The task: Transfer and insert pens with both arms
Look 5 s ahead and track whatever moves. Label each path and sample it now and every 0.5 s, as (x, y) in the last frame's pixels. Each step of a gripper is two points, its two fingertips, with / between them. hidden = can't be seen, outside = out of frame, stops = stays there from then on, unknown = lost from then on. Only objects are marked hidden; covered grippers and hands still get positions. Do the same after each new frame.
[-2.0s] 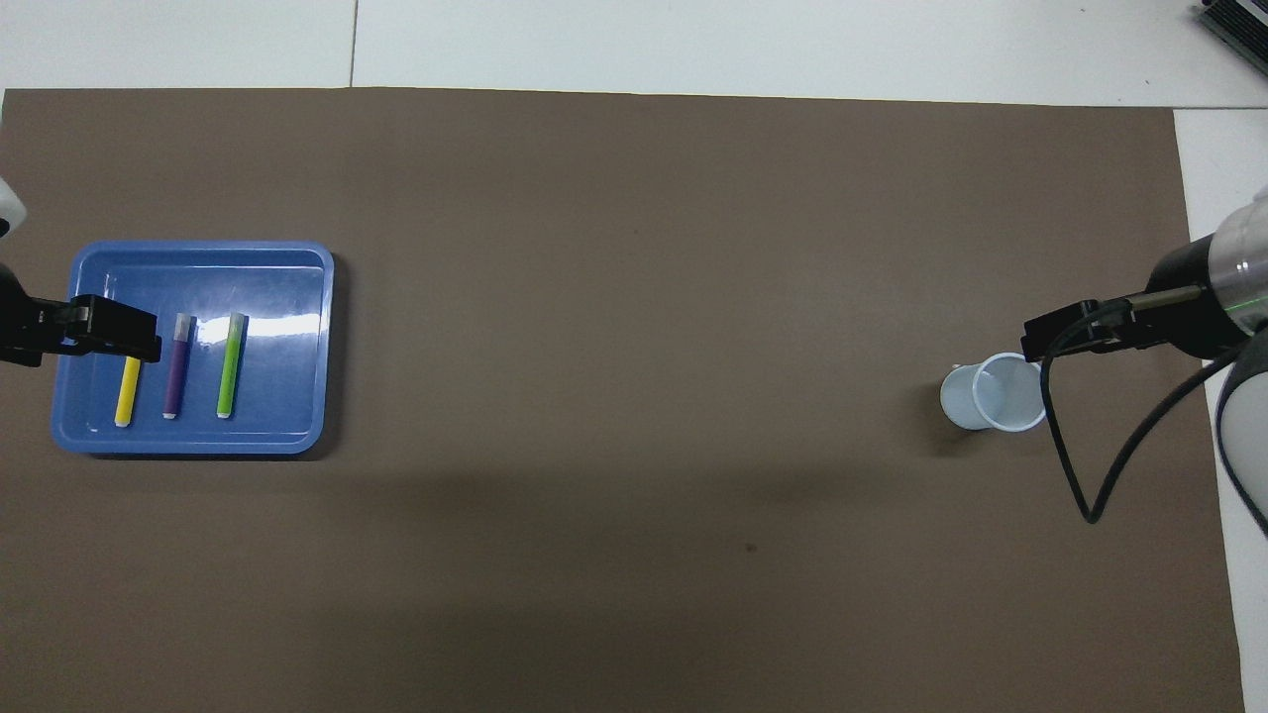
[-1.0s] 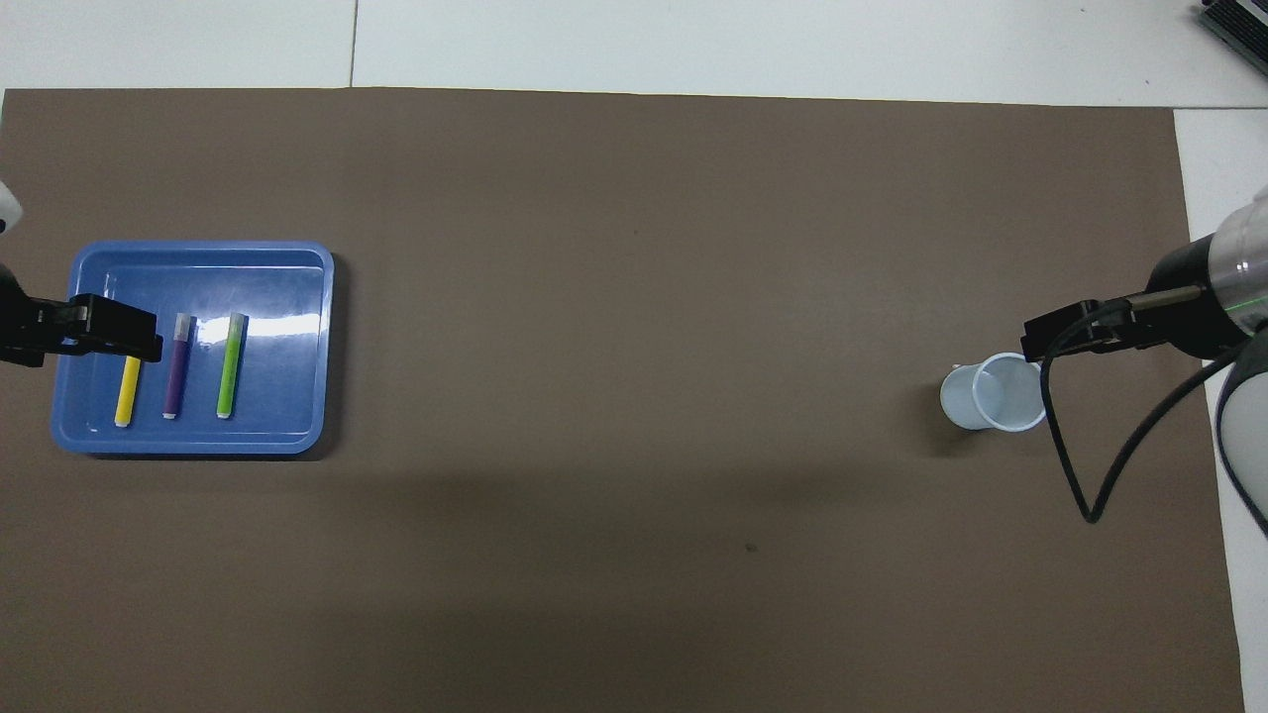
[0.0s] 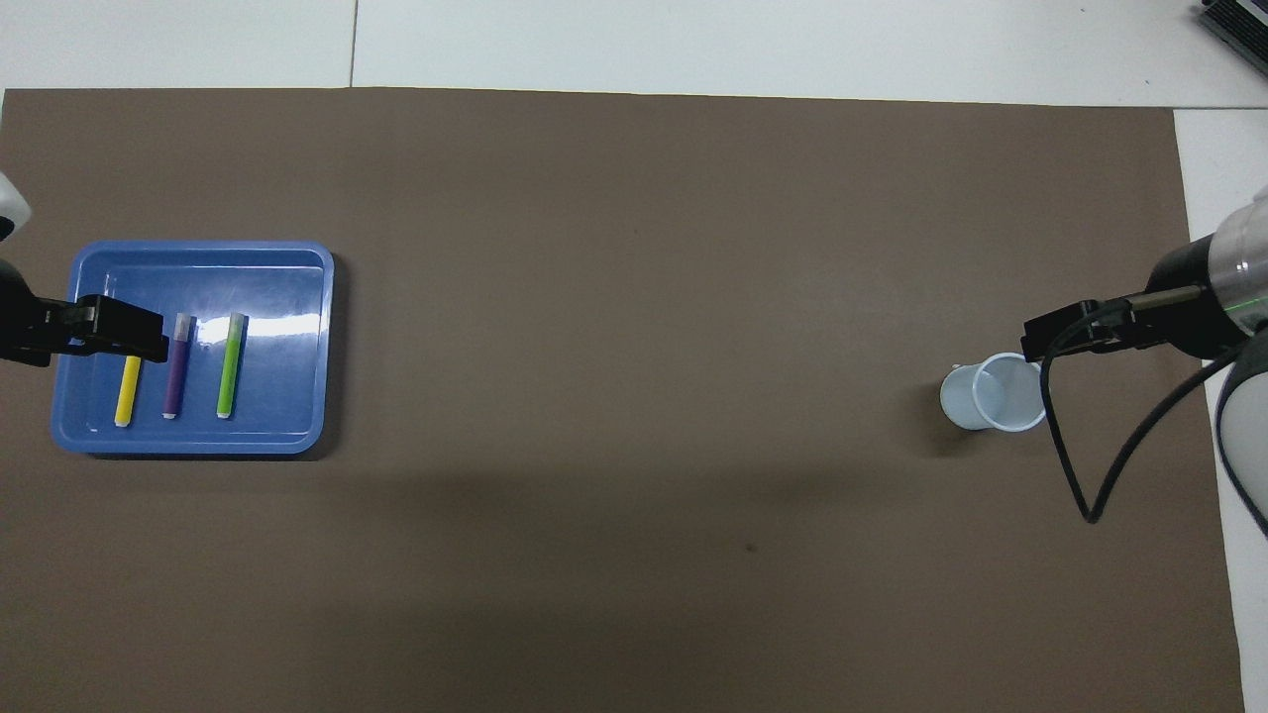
robot's left gripper: (156, 348)/(44, 353) (157, 346)/(45, 351) (157, 341)/(46, 345) (169, 332)/(61, 337) (190, 348)/(92, 356) (206, 351)/(115, 358) (223, 331)/(139, 337) (232, 328)/(155, 334) (259, 321)/(189, 327) (250, 325)/(195, 329) (233, 325)/(221, 325)
robot's right gripper: (1135, 336)/(1031, 348) (1135, 336)/(1031, 348) (1135, 336)/(1031, 348) (1135, 336)/(1031, 348) (1135, 336)/(1031, 348) (1139, 338)/(1035, 351) (1116, 336)/(1014, 350) (1061, 315)/(965, 322) (971, 340)/(883, 326) (872, 349)/(792, 316) (810, 351)/(734, 316)

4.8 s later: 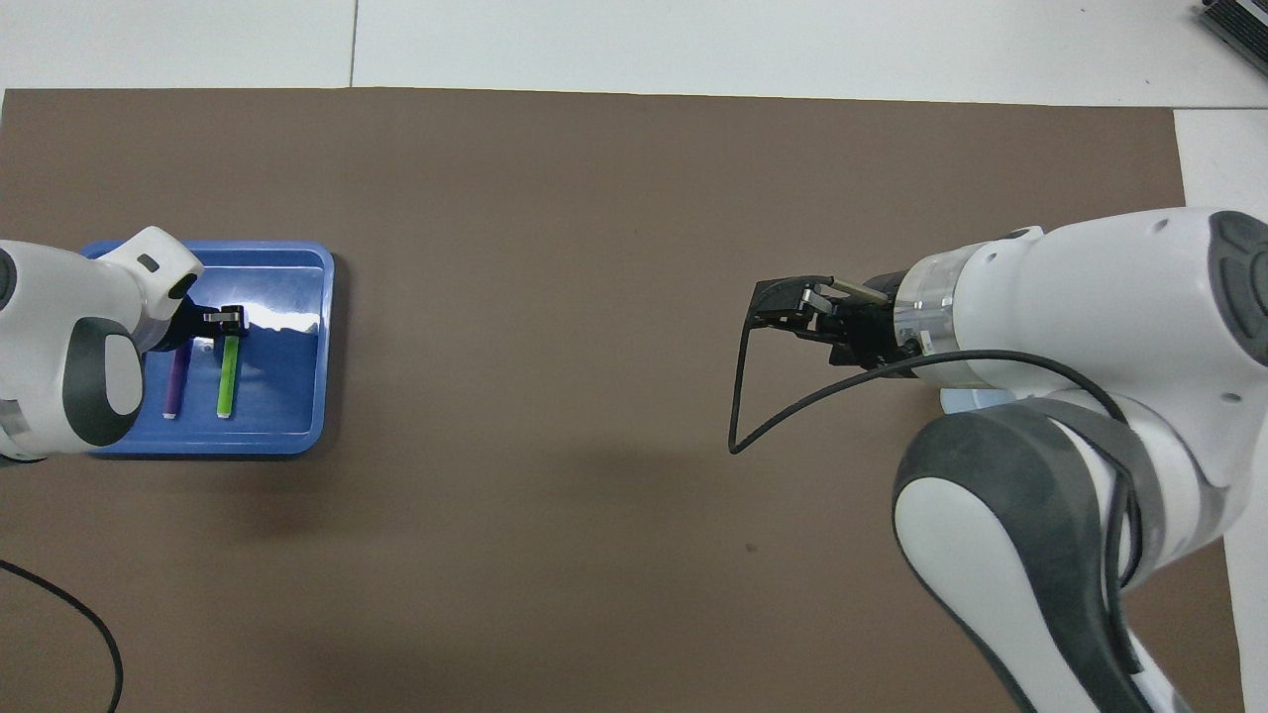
green pen: (230, 366) (228, 366) (226, 364) (230, 347) (276, 307) (356, 276) (447, 285) (487, 302) stops
robot's left gripper: (240, 325)/(211, 327) (232, 325)/(220, 325) (232, 323)/(220, 324) (229, 297)/(216, 301) (253, 264)/(244, 274) (325, 250)/(323, 265) (409, 269)/(410, 285) (455, 296)/(457, 312) stops
robot's right gripper: (830, 352)/(752, 318) (793, 352)/(720, 312) (778, 349)/(709, 301) (746, 355)/(680, 306) (744, 352)/(679, 302) (718, 340)/(661, 280) (662, 335)/(608, 271) (607, 340)/(552, 274) (561, 341)/(508, 283) (548, 321)/(517, 288) (543, 314)/(523, 292)

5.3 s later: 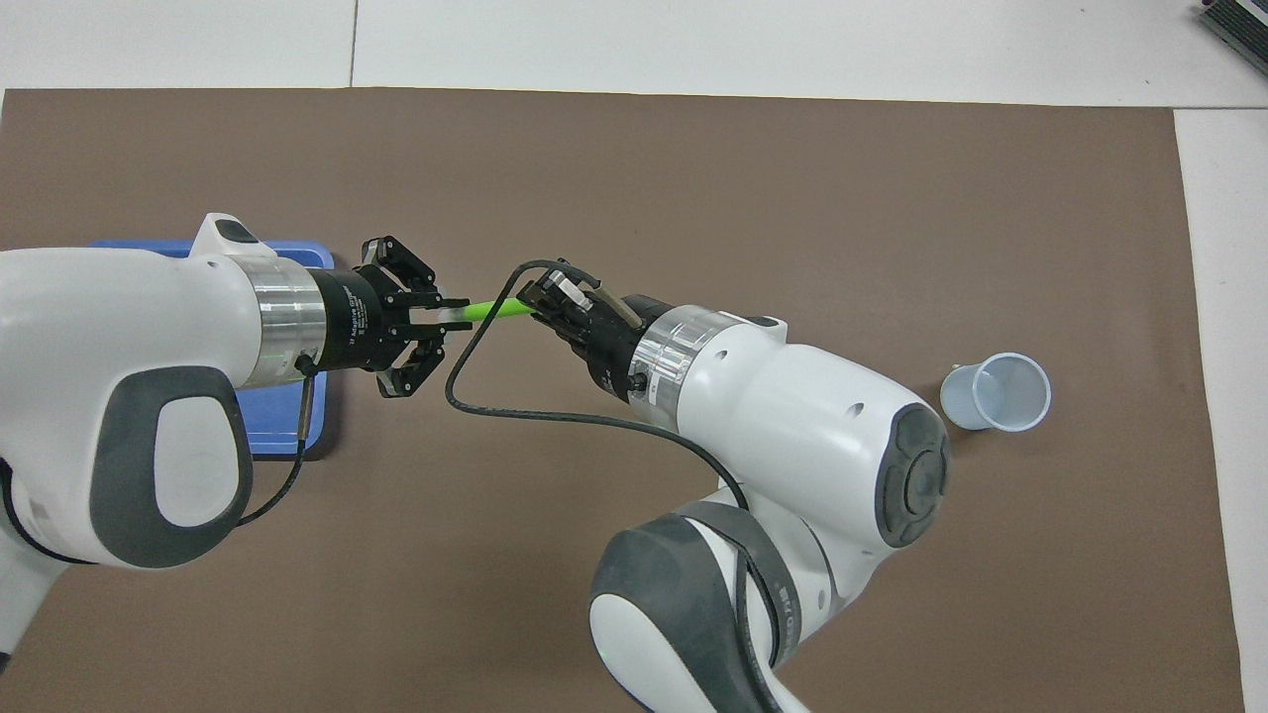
green pen: (491, 309) (493, 304) (497, 298) (550, 319) (687, 359) (879, 380) (1008, 376) (1009, 375) (1003, 378) (998, 398) (997, 404)
robot's left gripper: (460, 304)/(462, 320) (458, 300)/(460, 316) (455, 270)/(465, 346) (405, 269)/(410, 346) (270, 320)/(241, 385) (183, 358)/(120, 386) (146, 347)/(84, 362) (164, 339)/(104, 346) (186, 330)/(131, 334) (195, 328)/(146, 331) (181, 320)/(169, 321)
robot's right gripper: (538, 306)/(526, 292) (538, 303)/(528, 290) (542, 291)/(532, 278) (581, 304)/(569, 294) (709, 341)/(694, 338) (902, 354)/(887, 359) (1034, 334)/(1020, 344) (1024, 347)/(1011, 356) (1047, 352)/(1011, 374) (1042, 338)/(972, 374) (911, 359)/(840, 352)

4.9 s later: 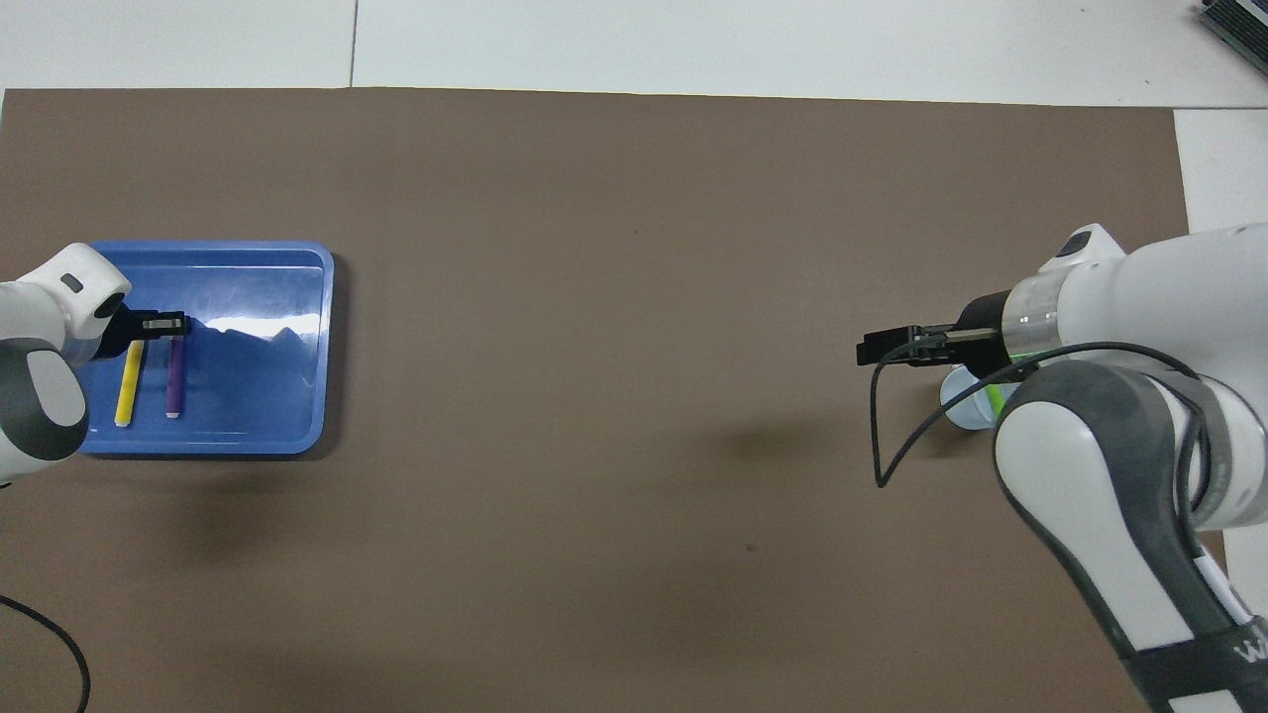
purple pen: (176, 366) (178, 364) (198, 349) (244, 335) (315, 305) (368, 270) (443, 289) (469, 299) (478, 311) (478, 321) (476, 323)
robot's left gripper: (180, 320)/(169, 321) (183, 319)/(171, 320) (202, 302)/(191, 304) (234, 289)/(224, 296) (291, 275)/(286, 287) (335, 257)/(336, 273) (402, 288)/(406, 304) (430, 302)/(435, 318) (440, 314)/(445, 329) stops
robot's right gripper: (935, 355)/(863, 355) (793, 363)/(727, 322) (775, 361)/(715, 310) (766, 361)/(710, 306) (745, 357)/(691, 300) (734, 352)/(679, 296) (693, 349)/(643, 286) (660, 361)/(606, 300) (599, 349)/(548, 284) (558, 336)/(515, 283) (534, 330)/(496, 284)

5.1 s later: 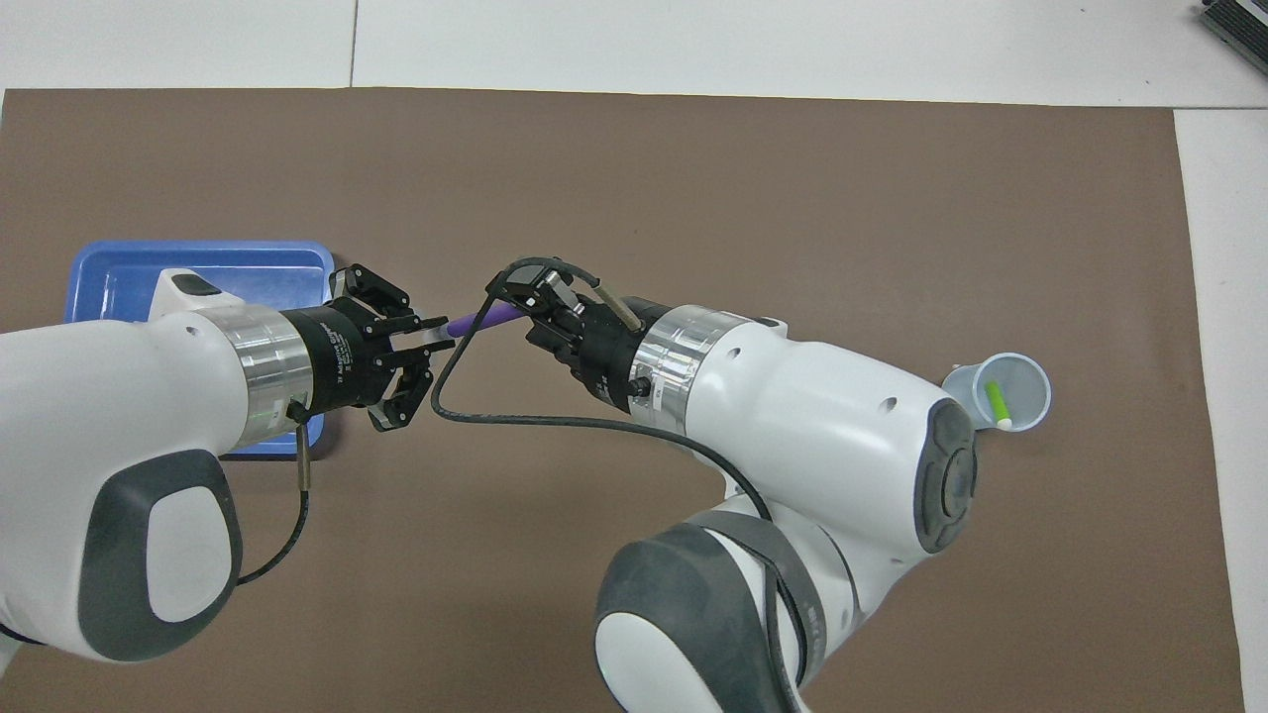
purple pen: (475, 323) (473, 321) (472, 319) (470, 319) (464, 313) (517, 340) (625, 368) (777, 392) (966, 394) (1016, 388) (1014, 371)
robot's left gripper: (438, 321)/(443, 337) (436, 321)/(441, 337) (433, 319)/(439, 335) (432, 316)/(437, 333) (404, 274)/(435, 359) (386, 269)/(412, 364) (278, 315)/(246, 397) (195, 361)/(124, 401) (167, 378)/(87, 398) (137, 367)/(56, 376) (122, 359)/(43, 359)
robot's right gripper: (533, 328)/(496, 284) (528, 323)/(498, 286) (519, 311)/(507, 296) (521, 309)/(509, 294) (525, 304)/(514, 290) (568, 321)/(555, 310) (662, 342)/(646, 336) (802, 356)/(785, 355) (979, 355)/(962, 362) (1033, 340)/(1018, 349) (1031, 325)/(1016, 335)

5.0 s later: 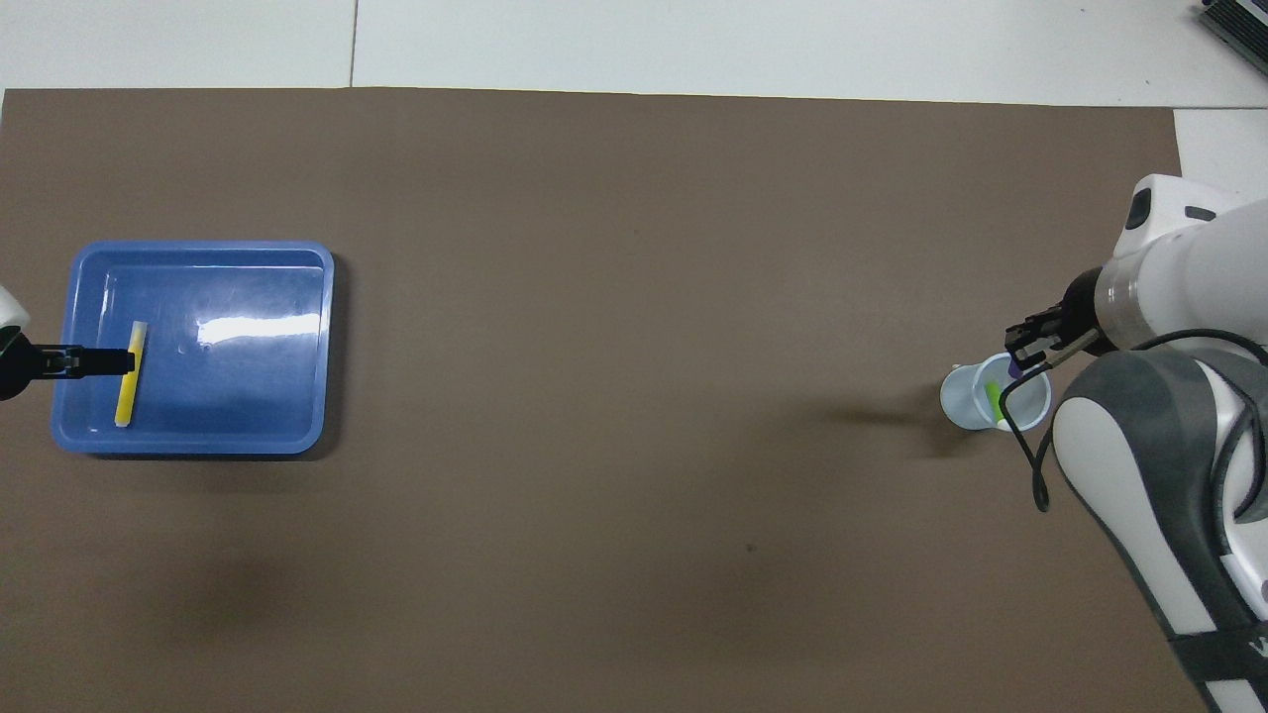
yellow pen: (131, 374) (131, 374) (131, 374) (129, 373) (127, 372) (131, 372) (151, 362) (180, 333) (212, 286) (290, 240) (361, 232)
robot's left gripper: (122, 359)/(43, 359) (154, 349)/(82, 348) (146, 350)/(80, 349) (152, 347)/(97, 347) (132, 342)/(120, 342) (132, 342)/(120, 342) (146, 329)/(136, 333) (177, 302)/(170, 311) (181, 258)/(181, 271) (277, 216)/(279, 231) (368, 233)/(372, 248)
robot's right gripper: (1030, 326)/(1016, 335) (1011, 346)/(998, 355) (1018, 356)/(996, 369) (1038, 335)/(968, 374) (1034, 330)/(963, 368) (983, 314)/(910, 346) (923, 323)/(846, 333) (887, 337)/(813, 329) (854, 333)/(785, 312) (802, 327)/(737, 294) (685, 326)/(617, 282)

